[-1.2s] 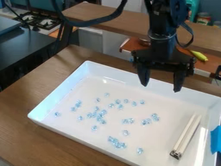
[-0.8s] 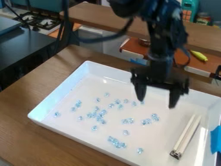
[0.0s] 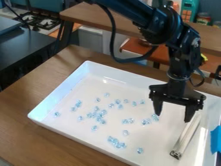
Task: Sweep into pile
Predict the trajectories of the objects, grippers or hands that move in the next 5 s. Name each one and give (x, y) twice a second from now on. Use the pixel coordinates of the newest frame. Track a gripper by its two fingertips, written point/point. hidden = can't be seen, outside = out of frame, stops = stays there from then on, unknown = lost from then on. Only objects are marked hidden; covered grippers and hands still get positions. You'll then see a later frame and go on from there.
silver metal bar: (186, 137) (186, 137) (186, 137) (187, 137) (173, 133) (138, 120) (103, 107) (77, 103) (75, 102) (99, 107) (120, 122)
small blue beads: (112, 119) (112, 119) (112, 119) (112, 119) (112, 119) (103, 117) (93, 115) (80, 114) (71, 114) (72, 114) (73, 113)
black robot gripper: (158, 115)/(187, 122) (163, 119)/(191, 126) (172, 128)/(201, 136) (179, 135)/(196, 140) (166, 131)/(180, 136) (132, 118)/(145, 122) (99, 104)/(110, 108) (73, 99)/(84, 104) (71, 97)/(82, 101) (94, 103)/(106, 107) (115, 118)/(127, 122)

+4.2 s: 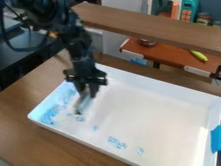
silver metal bar: (86, 98) (107, 113) (129, 127) (151, 142) (131, 133) (101, 118) (77, 105) (62, 101) (75, 111) (112, 117) (149, 124)
small blue beads: (71, 114) (72, 114) (73, 113) (74, 113) (73, 108) (70, 105) (65, 100) (59, 99) (58, 106) (59, 107) (60, 108)
white plastic tray: (134, 118) (135, 118) (135, 117) (136, 117) (137, 115) (137, 114) (137, 113) (137, 115) (134, 118) stops
black robot gripper: (82, 94)/(93, 98) (102, 109)/(114, 113) (123, 124)/(136, 128) (144, 139)/(158, 144) (125, 130)/(138, 135) (97, 113)/(109, 119) (74, 101)/(84, 107) (59, 98)/(69, 104) (70, 107)/(81, 113) (106, 114)/(119, 119) (142, 121)/(156, 126)

